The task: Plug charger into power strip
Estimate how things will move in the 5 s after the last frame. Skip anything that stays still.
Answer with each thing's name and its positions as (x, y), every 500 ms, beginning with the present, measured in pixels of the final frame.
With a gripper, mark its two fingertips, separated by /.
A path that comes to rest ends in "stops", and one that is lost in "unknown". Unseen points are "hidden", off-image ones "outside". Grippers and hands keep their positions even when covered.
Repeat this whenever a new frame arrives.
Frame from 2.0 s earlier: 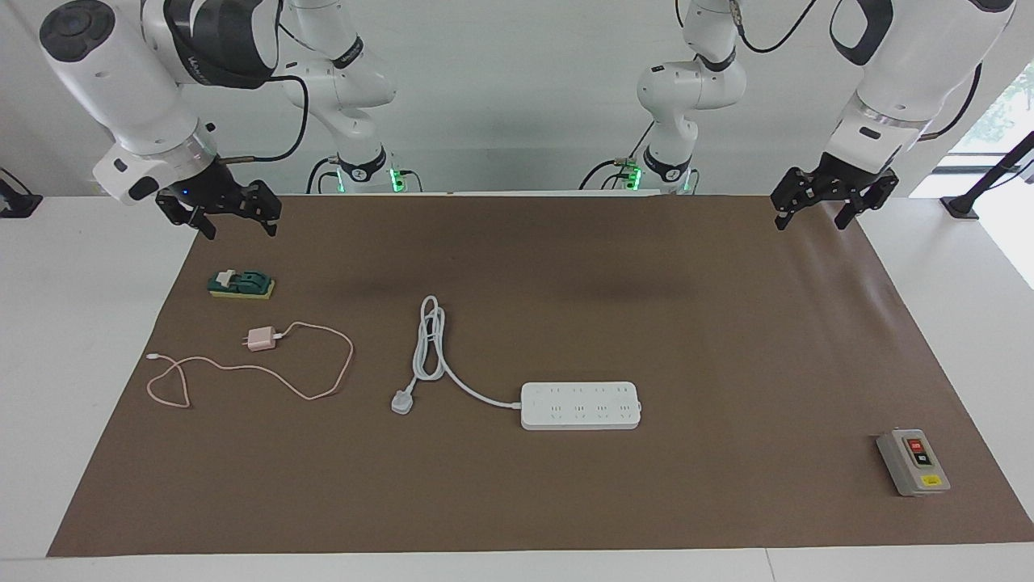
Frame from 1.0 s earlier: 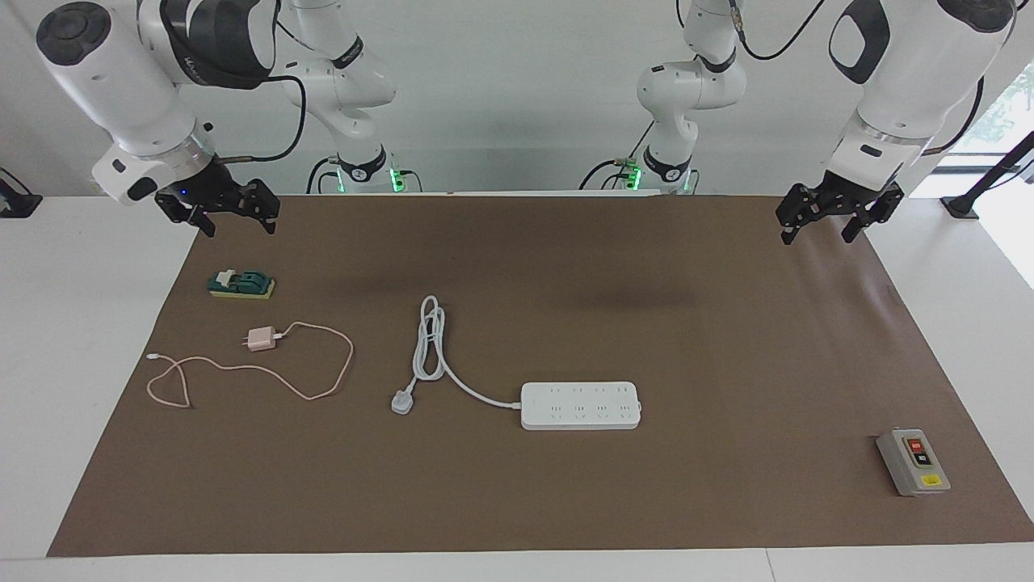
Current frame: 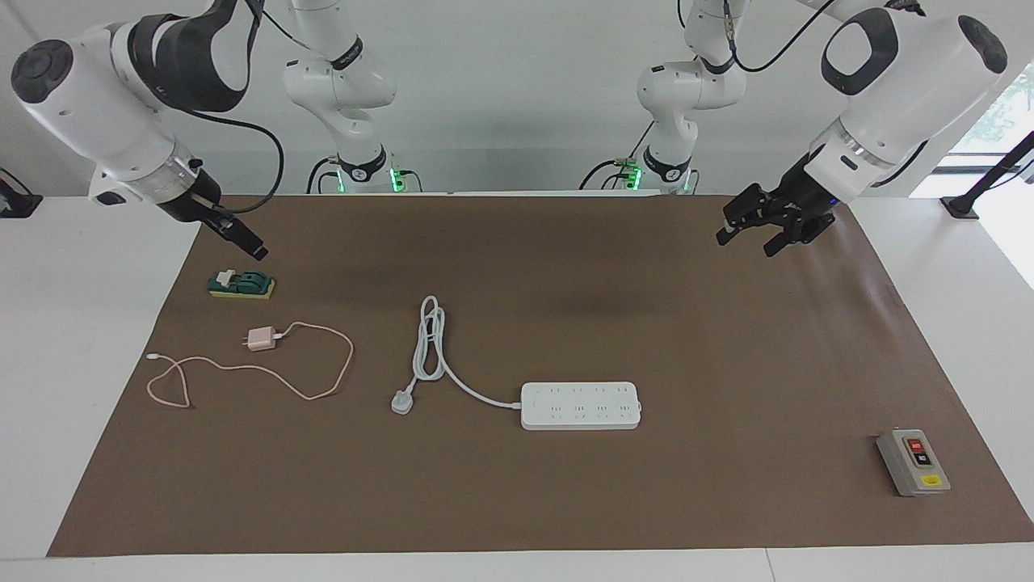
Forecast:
pink charger: (260, 338) (260, 338) (260, 338) (260, 338) (260, 338) (260, 338) (260, 338) (261, 338) (274, 339) (286, 339) (358, 319)
robot's left gripper: (729, 239)/(773, 248) (674, 255)/(700, 274) (666, 254)/(675, 282) (654, 247)/(651, 280) (625, 250)/(617, 279) (601, 253)/(593, 281) (598, 291)/(592, 316) (595, 303)/(589, 328) (594, 302)/(588, 328) stops
robot's right gripper: (227, 230)/(262, 254) (229, 260)/(239, 294) (239, 285)/(237, 323) (246, 307)/(240, 346) (249, 318)/(243, 356) (258, 320)/(254, 357) (261, 320)/(260, 355) (263, 324)/(263, 351) (270, 333)/(269, 351) (298, 334)/(297, 354) (364, 311)/(363, 332)

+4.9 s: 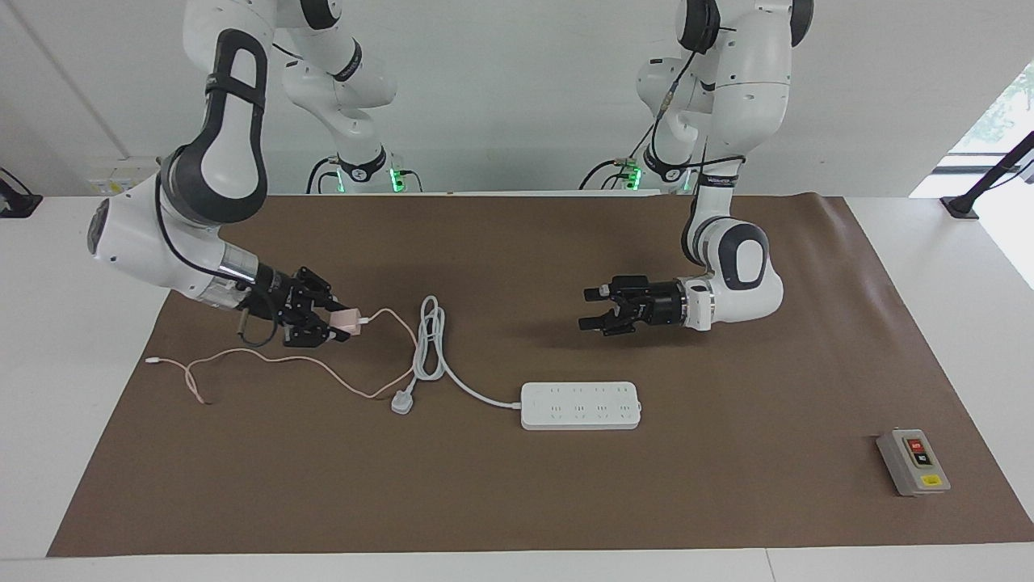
pink charger: (342, 322) (408, 311) (465, 308) (510, 310) (537, 311) (553, 310) (565, 309) (579, 306) stops
robot's right gripper: (347, 315)/(346, 337) (412, 302)/(411, 324) (472, 304)/(470, 326) (514, 306)/(514, 327) (536, 302)/(537, 323) (553, 306)/(555, 326) (562, 304)/(565, 324) (575, 301)/(578, 319) stops

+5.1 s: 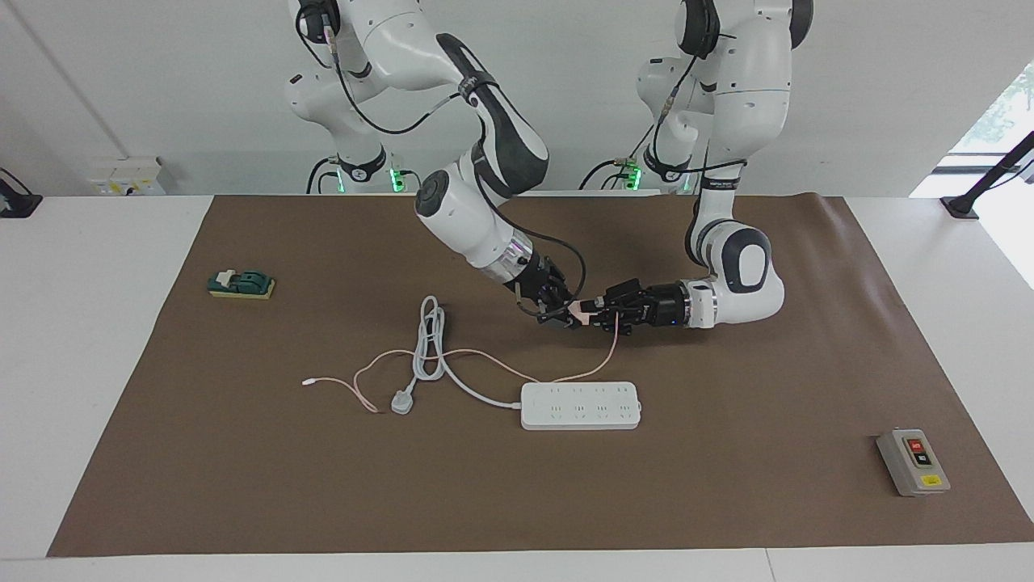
pink charger: (582, 310) (589, 315) (622, 282) (738, 271) (798, 240) (803, 235) (779, 234) (747, 248) (702, 276) (684, 302) (666, 341)
robot's left gripper: (585, 309)/(584, 319) (597, 312)/(597, 322) (646, 276)/(650, 286) (739, 268)/(749, 274) (798, 236)/(814, 237) (803, 232)/(818, 231) (782, 231)/(796, 226) (744, 246)/(754, 236) (700, 287)/(703, 273) (682, 323)/(680, 307) (669, 361)/(664, 345)
robot's right gripper: (574, 306)/(576, 326) (557, 302)/(560, 340) (478, 308)/(494, 340) (373, 290)/(404, 312) (293, 249)/(341, 257) (252, 244)/(307, 246) (237, 249)/(292, 252) (215, 235)/(271, 236) stops

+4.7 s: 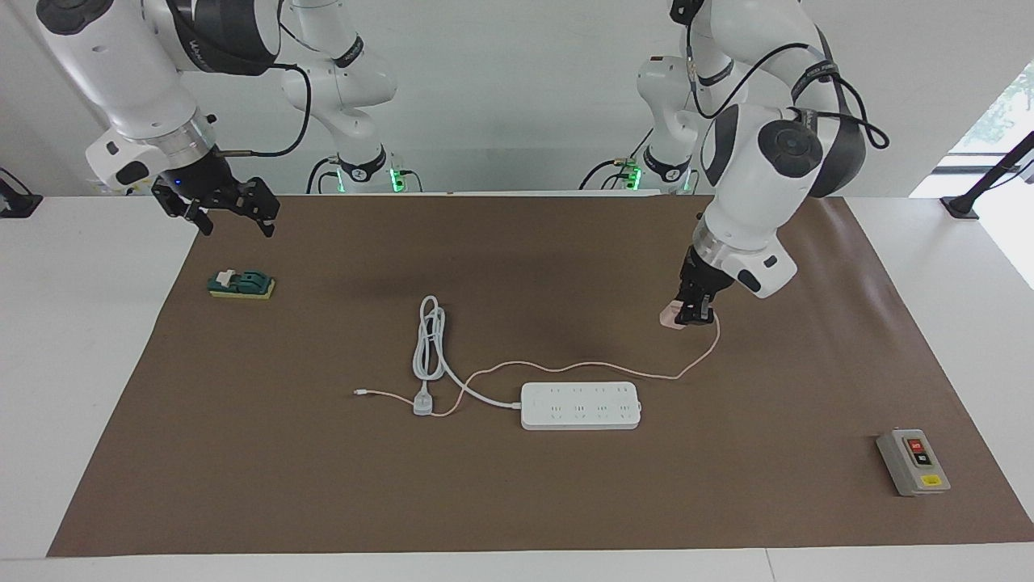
pink charger: (675, 315) (657, 364) (636, 380) (629, 381) stops
robot's left gripper: (671, 342)/(668, 327) (667, 372)/(661, 357) (643, 385)/(638, 370) (638, 387)/(633, 371) (632, 387)/(628, 372) (628, 386)/(624, 371) (631, 388)/(627, 373) stops

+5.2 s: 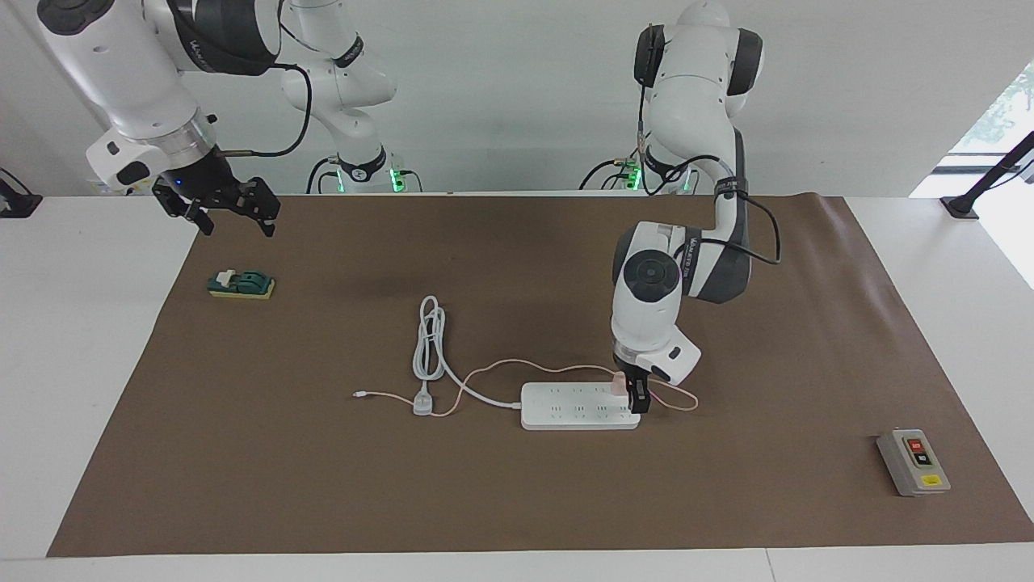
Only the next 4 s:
robot's left gripper: (635, 404)/(628, 369) (683, 365)/(677, 319) (796, 296)/(815, 258) (853, 231)/(891, 207) (825, 221)/(876, 212) (784, 223)/(836, 219) (768, 222)/(822, 222) stops

